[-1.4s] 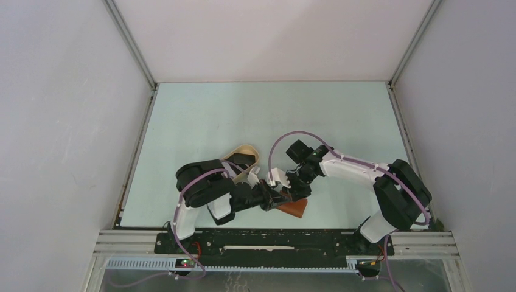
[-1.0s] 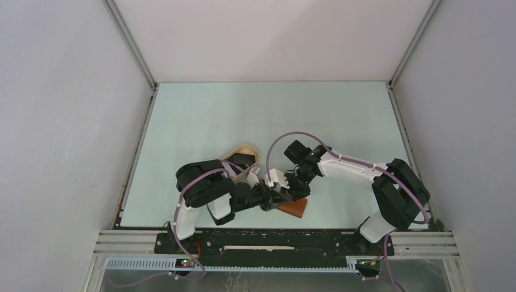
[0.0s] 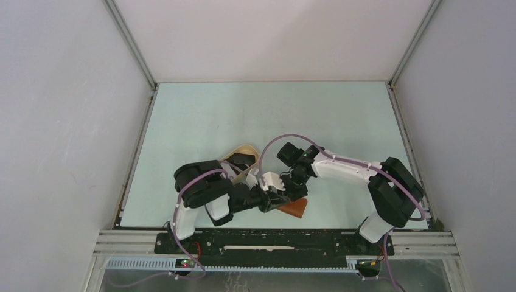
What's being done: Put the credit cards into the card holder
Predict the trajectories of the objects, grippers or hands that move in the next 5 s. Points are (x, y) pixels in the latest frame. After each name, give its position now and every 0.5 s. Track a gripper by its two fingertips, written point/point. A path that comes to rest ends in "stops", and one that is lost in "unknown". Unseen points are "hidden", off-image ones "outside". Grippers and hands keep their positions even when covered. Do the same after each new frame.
robot's left gripper: (288, 200)/(288, 200) (286, 202)/(286, 202) (280, 201)/(280, 201) (275, 199)/(275, 199) (267, 181)/(268, 181) (248, 161)/(267, 168) (264, 196)/(276, 202) (275, 199)/(282, 202) (268, 185)/(277, 188) (231, 137)/(251, 141) (197, 138)/(220, 140)
robot's right gripper: (292, 201)/(292, 201) (293, 202)/(293, 202) (293, 203)/(293, 203) (292, 202)/(292, 200) (302, 187)/(302, 182) (322, 185)/(324, 167) (319, 197)/(318, 180) (319, 195)/(320, 179) (321, 192)/(323, 175) (342, 151)/(359, 139) (349, 134)/(366, 128)

